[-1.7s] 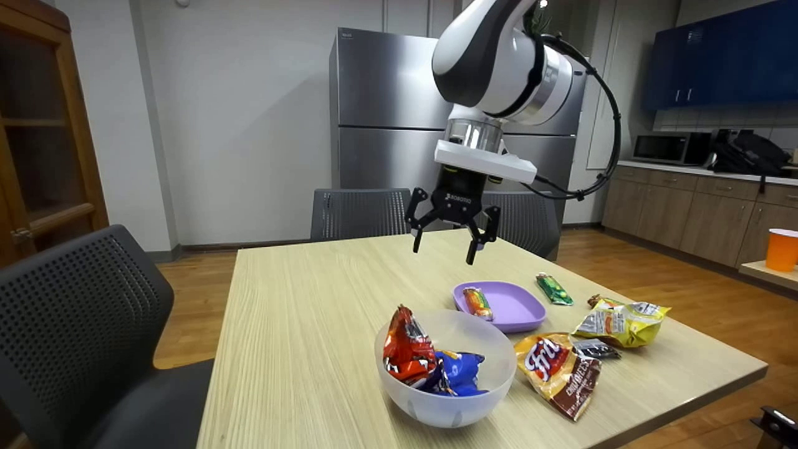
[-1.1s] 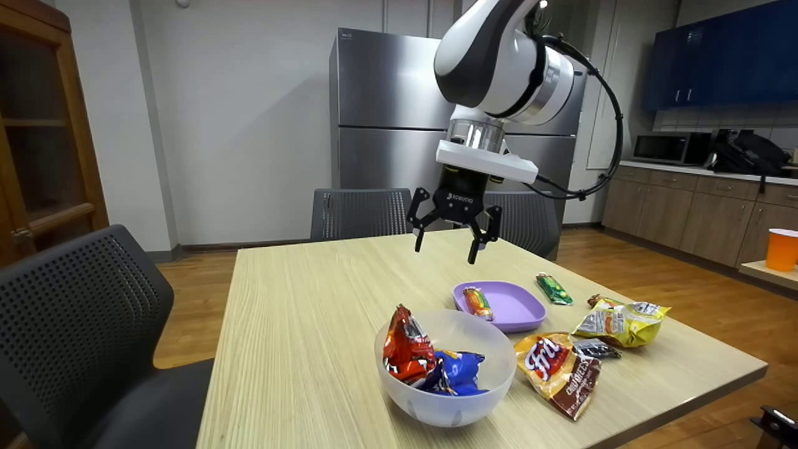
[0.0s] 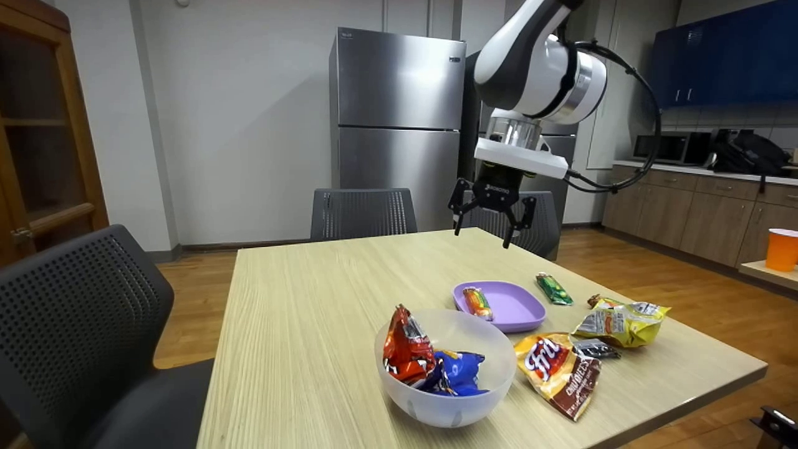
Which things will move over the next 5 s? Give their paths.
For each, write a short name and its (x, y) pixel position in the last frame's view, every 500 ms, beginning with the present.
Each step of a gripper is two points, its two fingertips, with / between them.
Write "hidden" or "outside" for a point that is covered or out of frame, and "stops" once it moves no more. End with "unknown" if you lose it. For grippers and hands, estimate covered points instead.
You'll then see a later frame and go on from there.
gripper: (503, 247)/(459, 236) (528, 239)/(486, 230) (544, 242)/(503, 235) (548, 247)/(509, 242) (548, 248)/(511, 243) (549, 248)/(511, 243) (561, 250)/(523, 245) (565, 259)/(528, 255) (564, 270)/(528, 267) (566, 280)/(531, 277) (568, 286)/(533, 283)

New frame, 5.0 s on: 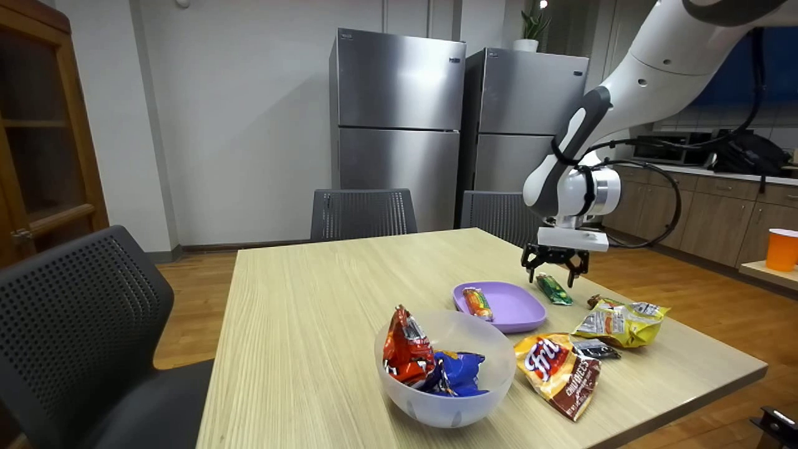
green snack bar: (554, 289) (554, 289) (550, 285) (540, 272) (528, 256) (513, 261) (509, 278) (509, 292) stops
gripper: (568, 286)/(533, 283) (562, 288)/(538, 286) (554, 285)/(541, 284) (548, 266)/(536, 265) (531, 255)/(519, 254) (515, 262)/(503, 260) (510, 278)/(497, 277) (511, 292)/(497, 290) stops

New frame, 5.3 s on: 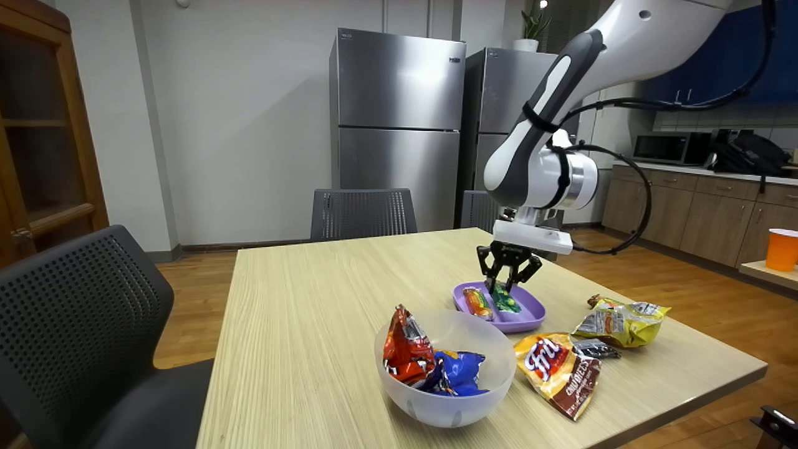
gripper: (505, 295)/(492, 293) (514, 293)/(485, 288) (525, 272)/(487, 267) (545, 261)/(508, 258) (561, 256)/(525, 255) (560, 258)/(524, 257) (570, 269)/(532, 265) (595, 278)/(553, 271) (636, 282)/(587, 272) (663, 292)/(610, 274) (672, 307)/(618, 286)

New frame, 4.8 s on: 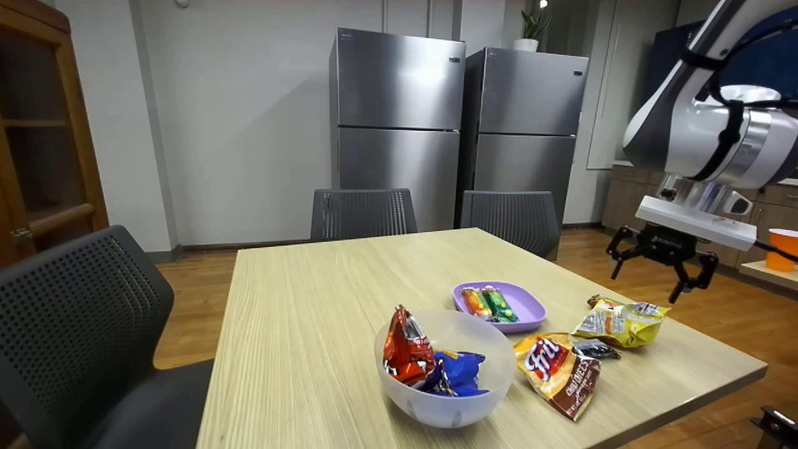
yellow chip bag: (621, 322) (621, 322) (620, 322) (617, 322) (611, 321) (605, 320) (595, 316) (588, 297) (567, 272) (541, 259) (517, 269)
gripper: (670, 300)/(617, 280) (670, 315)/(617, 294) (659, 316)/(608, 295) (642, 307)/(594, 287) (633, 310)/(586, 290) (618, 311)/(594, 301) (604, 306)/(603, 306) (597, 292)/(597, 292) (580, 263)/(580, 263) (544, 243)/(544, 243) (510, 241)/(509, 241)

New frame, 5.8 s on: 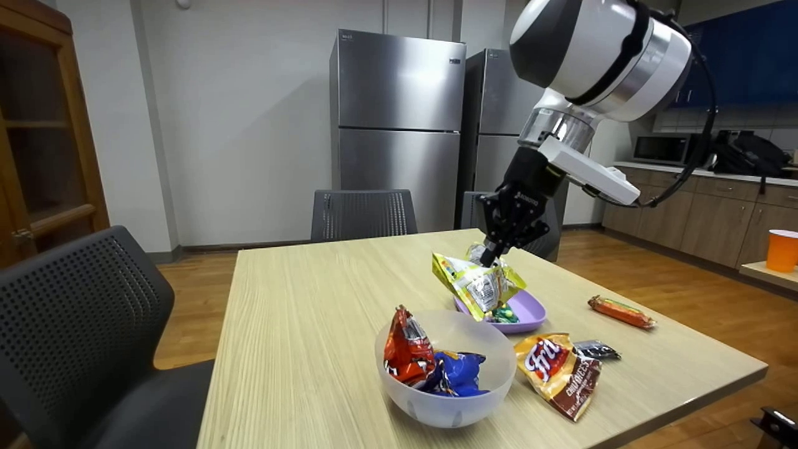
yellow chip bag: (479, 284) (479, 304) (477, 320) (463, 318) (457, 321) stops
gripper: (487, 265)/(487, 265) (490, 289)/(490, 289) (485, 301)/(485, 301) (471, 301)/(471, 300) (463, 302)/(462, 302) (469, 300)/(450, 295) (485, 271)/(445, 257) (513, 258)/(473, 243) (551, 251)/(512, 237) (581, 259)/(543, 250) (607, 270)/(574, 273)

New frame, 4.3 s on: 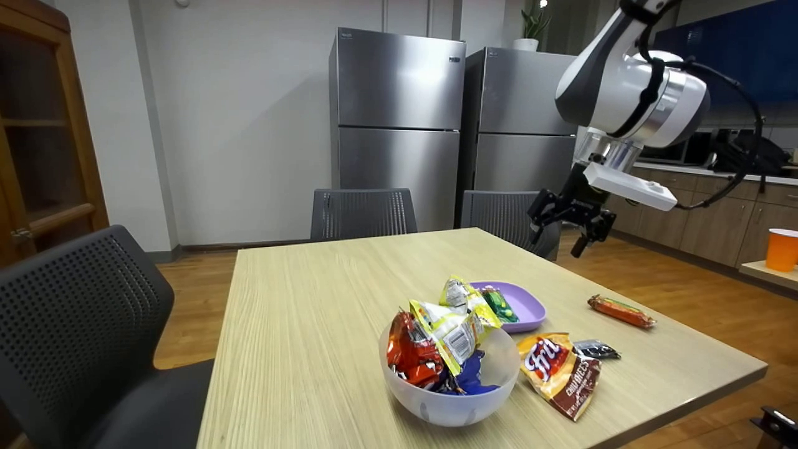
gripper: (573, 255)/(534, 245) (599, 267)/(563, 266) (619, 277)/(589, 282) (636, 284)/(607, 292) (636, 284)/(606, 292) (636, 284)/(606, 292) (636, 292)/(607, 300) (634, 301)/(606, 310) (627, 302)/(605, 314) (630, 306)/(615, 316) (626, 310)/(618, 316)

